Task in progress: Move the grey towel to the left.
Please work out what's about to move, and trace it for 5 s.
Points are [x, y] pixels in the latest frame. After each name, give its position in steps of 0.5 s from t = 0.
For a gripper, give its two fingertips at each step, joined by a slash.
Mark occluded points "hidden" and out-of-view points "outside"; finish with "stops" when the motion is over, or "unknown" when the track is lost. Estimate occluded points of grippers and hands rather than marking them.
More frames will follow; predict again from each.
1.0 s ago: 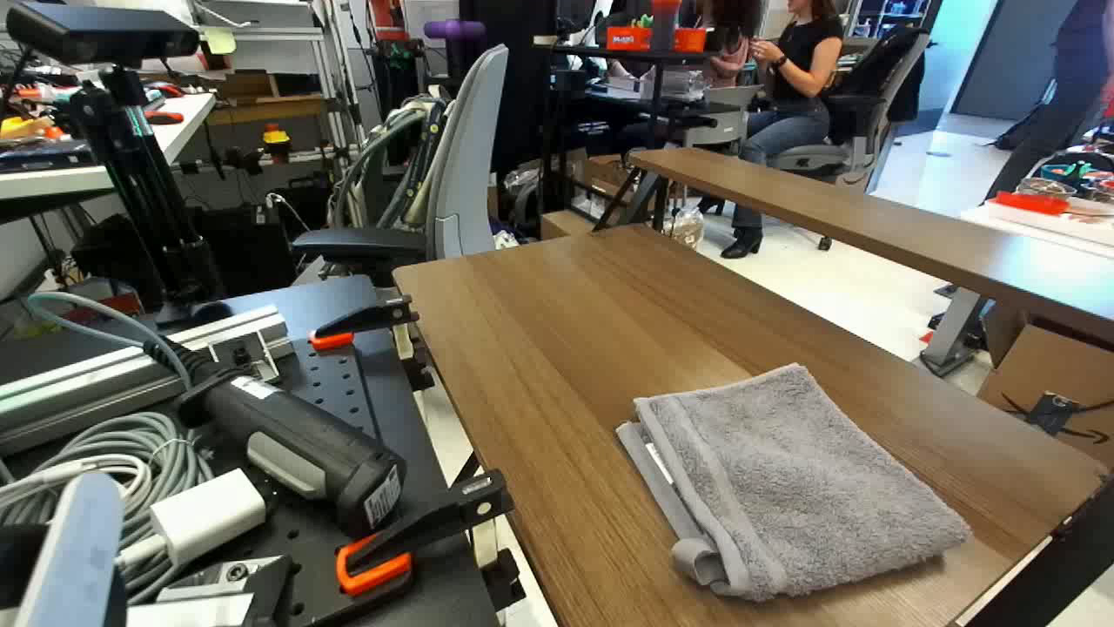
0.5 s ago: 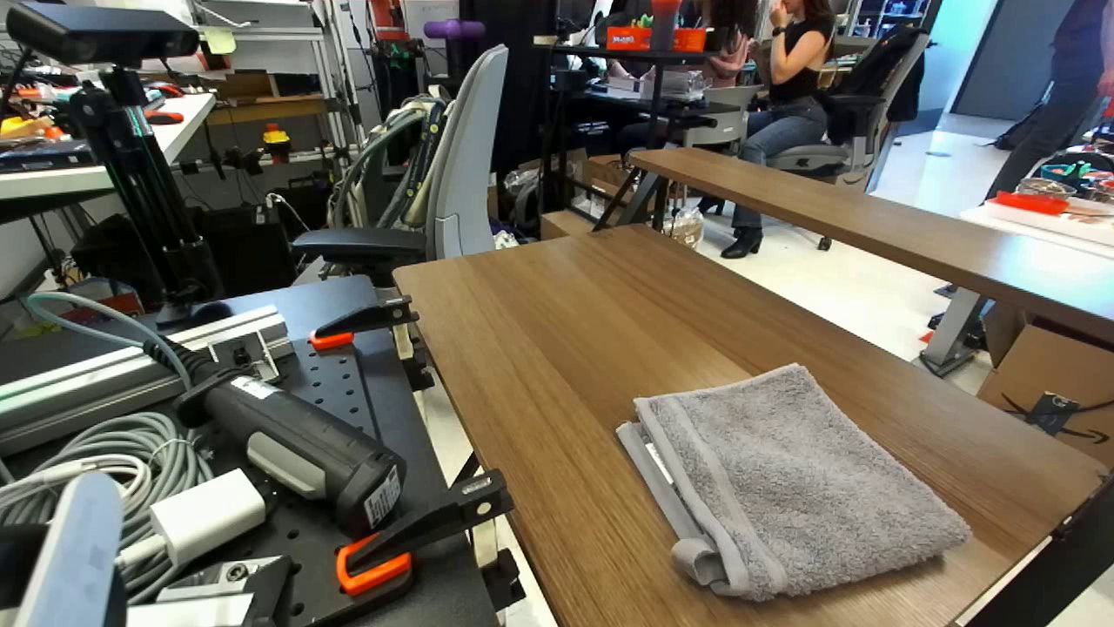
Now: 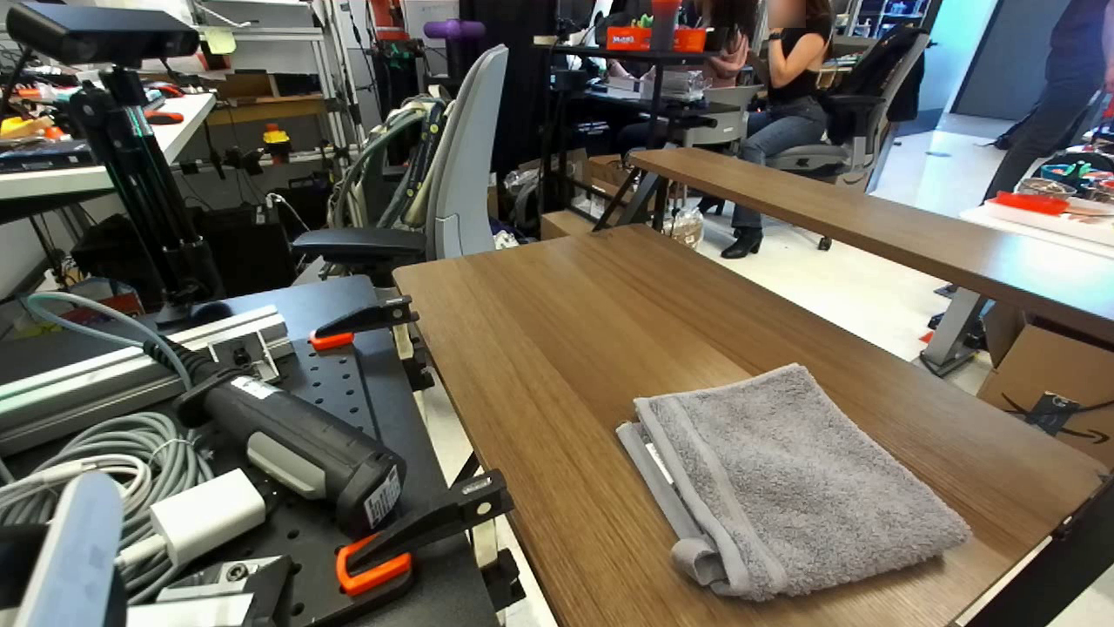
grey folded towel: [788, 484] [788, 484] [788, 484] [788, 484] [788, 484] [788, 484] [785, 484] [710, 419] [637, 355] [581, 306] [574, 287]
gripper: outside outside [609, 105]/[581, 90] [727, 291]/[688, 233] [822, 423]/[778, 336] [841, 528]/[802, 423] [797, 578]/[769, 471] [737, 509]/[718, 427] [639, 414]/[630, 361] [574, 354]/[572, 316] [586, 291]/[585, 258]

